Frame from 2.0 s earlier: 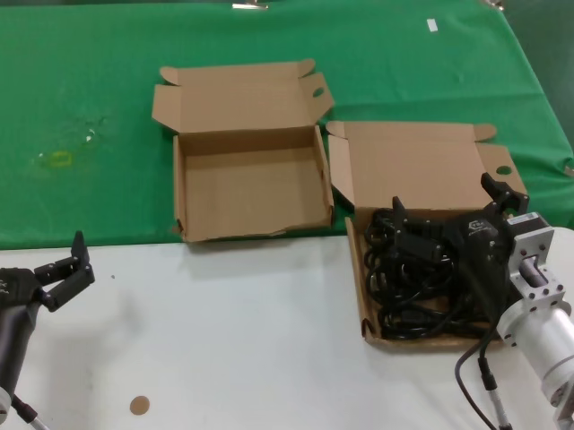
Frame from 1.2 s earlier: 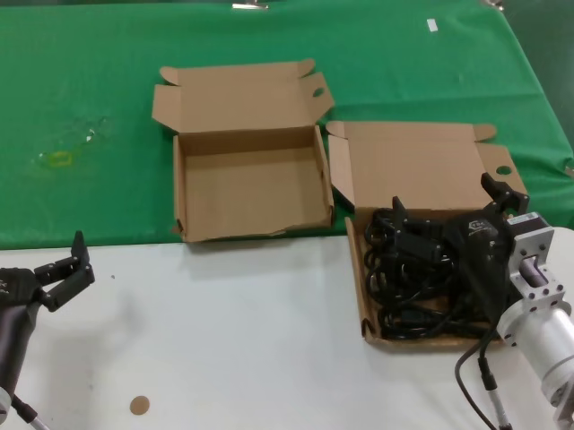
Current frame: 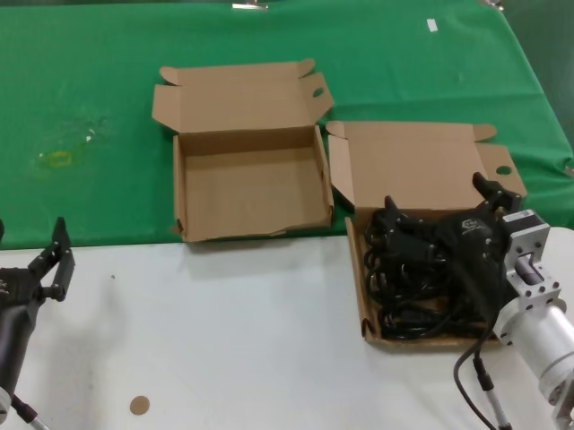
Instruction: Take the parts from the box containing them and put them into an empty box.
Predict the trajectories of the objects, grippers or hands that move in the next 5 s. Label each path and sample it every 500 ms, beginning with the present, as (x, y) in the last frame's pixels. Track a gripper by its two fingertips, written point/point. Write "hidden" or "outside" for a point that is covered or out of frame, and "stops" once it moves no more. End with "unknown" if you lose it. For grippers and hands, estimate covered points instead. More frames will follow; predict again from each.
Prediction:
bundled black power cord: (430, 273) (430, 273) (430, 273) (430, 273) (430, 273) (430, 273) (430, 273) (431, 273) (427, 257) (399, 230) (336, 202)
robot's left gripper: (1, 230)/(64, 226) (22, 224)/(47, 222) (30, 223)/(39, 222) stops
robot's right gripper: (392, 203)/(476, 179) (385, 195)/(464, 151) (392, 219)/(442, 143) (436, 256)/(454, 168) (467, 297)/(463, 209) (467, 307)/(459, 228) (460, 298)/(454, 243) (451, 280)/(449, 252) (452, 263)/(450, 250) (432, 217)/(431, 204) (353, 185)/(352, 172)

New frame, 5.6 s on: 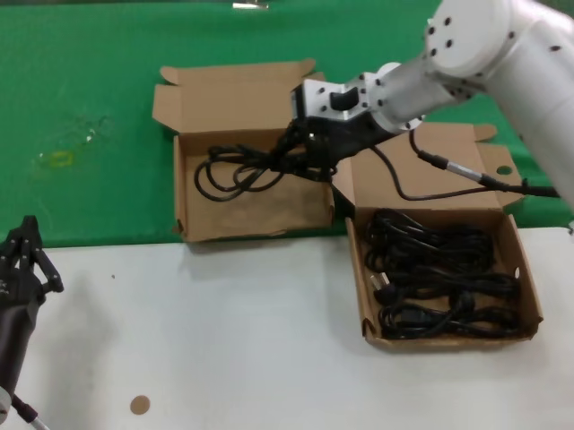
bundled black power cord: (260, 168) (259, 176) (257, 185) (257, 190) stops
robot's left gripper: (31, 223)/(38, 222) (31, 223)/(38, 222) (31, 223)/(38, 222) (31, 223)/(38, 222) (29, 223)/(40, 222) (19, 225)/(49, 223) (2, 229)/(63, 225) outside/(77, 231) outside/(81, 233) stops
robot's right gripper: (279, 166)/(277, 153) (265, 160)/(264, 147) (259, 161)/(257, 139) (267, 159)/(265, 117) (262, 175)/(263, 104) (238, 190)/(260, 113) (245, 193)/(289, 124) (285, 192)/(348, 139) (350, 197)/(427, 163) (400, 203)/(485, 182) (400, 204)/(485, 182)

